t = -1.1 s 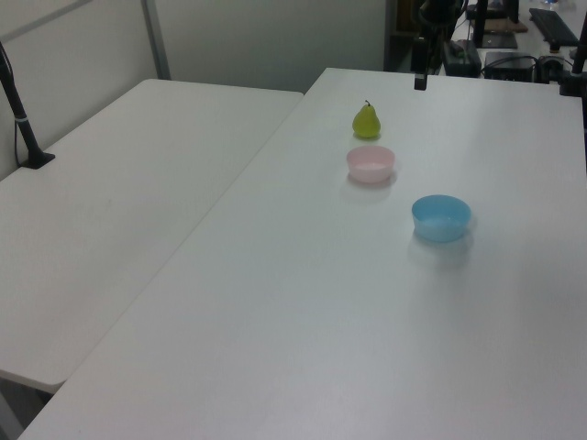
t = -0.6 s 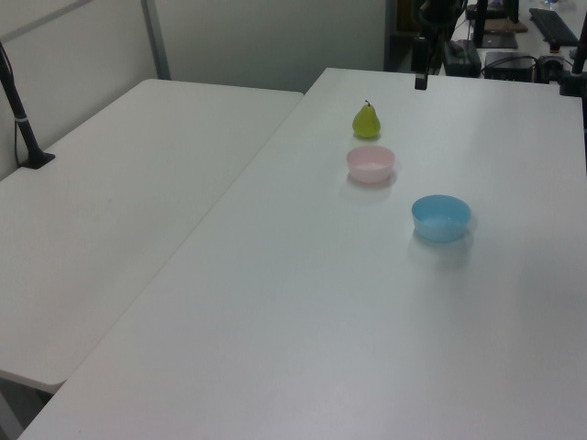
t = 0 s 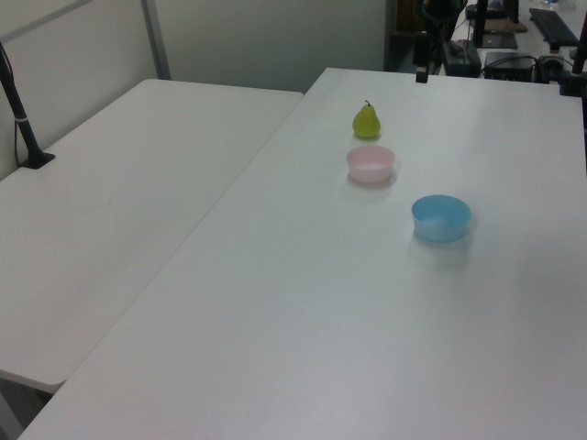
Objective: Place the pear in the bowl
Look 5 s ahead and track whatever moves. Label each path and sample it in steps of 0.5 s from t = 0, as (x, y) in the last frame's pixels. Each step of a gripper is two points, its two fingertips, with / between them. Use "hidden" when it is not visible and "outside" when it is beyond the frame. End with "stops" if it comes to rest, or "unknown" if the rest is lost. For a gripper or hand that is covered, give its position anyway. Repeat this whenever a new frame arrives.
green pear: (366, 123) (366, 123) (366, 123) (366, 123) (366, 123) (366, 123) (366, 122) (364, 113) (381, 104) (386, 108) (374, 127)
gripper: (434, 62)/(421, 82) (428, 55)/(413, 72) (413, 63)/(397, 80) (391, 87)/(376, 105) (379, 98)/(363, 114) (377, 106)/(361, 122) (372, 113)/(361, 125) (370, 107)/(361, 117) (386, 94)/(377, 104) (394, 98)/(386, 109) (377, 121)/(369, 131)

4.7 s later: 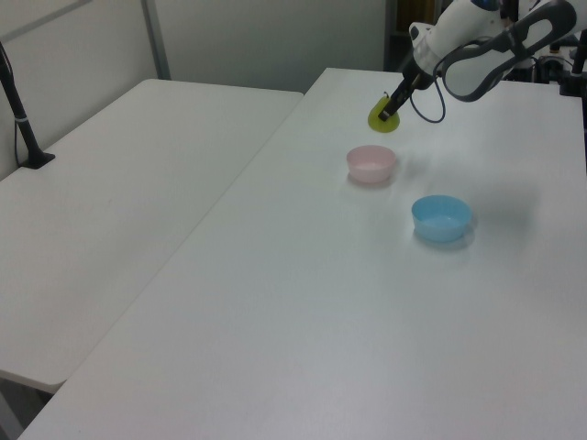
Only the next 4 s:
green pear: (383, 115) (367, 135) (370, 145) (372, 154) (375, 159) stops
gripper: (389, 108)/(381, 118) (373, 126)/(365, 136) (374, 133)/(367, 144) (377, 145)/(370, 155) (381, 138)/(368, 156) (375, 124)/(359, 140) (385, 102)/(368, 118) (415, 82)/(399, 99) (433, 66)/(417, 83)

